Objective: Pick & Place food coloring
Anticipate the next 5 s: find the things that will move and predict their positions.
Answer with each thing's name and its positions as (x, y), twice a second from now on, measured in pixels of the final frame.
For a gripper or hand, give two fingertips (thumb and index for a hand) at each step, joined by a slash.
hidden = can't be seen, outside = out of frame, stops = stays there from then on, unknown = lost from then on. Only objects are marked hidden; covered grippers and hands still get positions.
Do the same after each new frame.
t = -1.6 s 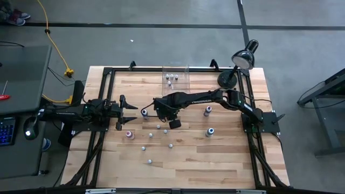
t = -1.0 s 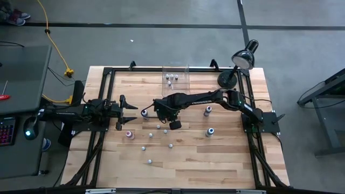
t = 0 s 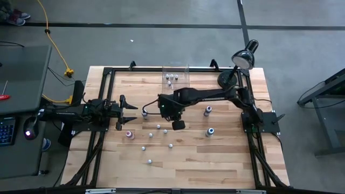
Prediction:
small white-capped food coloring bottle: hidden hidden (172, 105) (170, 83) hidden hidden hidden hidden hidden hidden hidden
robot's right gripper: (171, 119)/(171, 117) (173, 114)/(173, 113) (175, 105)/(175, 104) (173, 85)/(174, 84) (175, 74)/(176, 73) (175, 80)/(176, 79) (174, 81)/(176, 80) (173, 82)/(174, 81) (173, 82)/(174, 81) (173, 82)/(174, 81) (173, 81)/(176, 79)

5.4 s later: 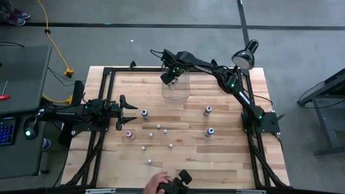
robot's right gripper: (171, 78)/(174, 76) (171, 79)/(173, 76) (171, 107)/(170, 103) (173, 128)/(172, 123) (173, 141)/(172, 136) (171, 146)/(171, 141) (170, 148)/(171, 140) (170, 151)/(171, 143) (171, 149)/(171, 143) (171, 148)/(171, 144) (171, 147)/(171, 145)

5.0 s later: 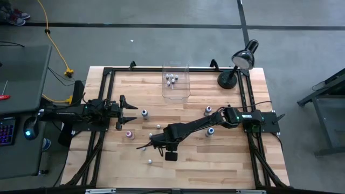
human hand: outside outside outside outside outside outside outside (169, 192)/(183, 187) (172, 186)/(183, 182) (175, 180)/(182, 176) (177, 176)/(182, 171)
robot's right gripper: (171, 147)/(171, 145) (171, 146)/(171, 145) (169, 143)/(169, 142) (171, 135)/(171, 133) (180, 112)/(180, 110) (180, 95)/(180, 94) (179, 83)/(179, 82) (176, 73)/(177, 72) (182, 71)/(183, 71) (181, 76)/(182, 76) (181, 77)/(182, 76)

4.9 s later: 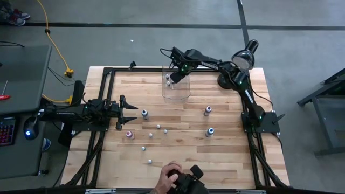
human hand: (177, 176)/(182, 171) (176, 176)/(182, 171) (177, 176)/(182, 171) (178, 176)/(183, 172) (181, 193)/(188, 190) outside outside outside outside outside outside
robot's right gripper: (181, 77)/(182, 76) (180, 77)/(182, 76) (181, 77)/(182, 76) (181, 75)/(184, 74) (174, 70)/(177, 67) (171, 103)/(171, 99) (169, 125)/(168, 120) (167, 130)/(166, 126) (167, 134)/(166, 130) (166, 133)/(165, 126) (166, 133)/(165, 126)

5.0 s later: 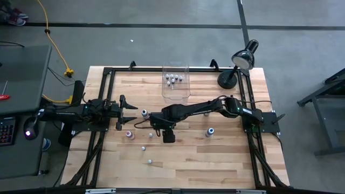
robot's right gripper: (166, 133)/(165, 126) (160, 125)/(164, 121) (163, 120)/(169, 117) (163, 119)/(170, 117) (163, 120)/(169, 119) (162, 123)/(168, 121) (163, 124)/(167, 123) (165, 123)/(167, 123) (166, 123)/(166, 123) (167, 119)/(167, 119) (171, 122)/(171, 121)

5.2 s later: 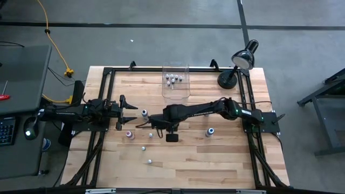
robot's right gripper: (172, 126)/(172, 124) (170, 133)/(170, 125) (168, 132)/(168, 124) (168, 132)/(169, 124) (169, 133)/(169, 125) (169, 133)/(169, 127) (169, 132)/(169, 128) (169, 131)/(169, 129) (169, 131)/(169, 130) (164, 126)/(165, 125) (162, 122)/(163, 120)

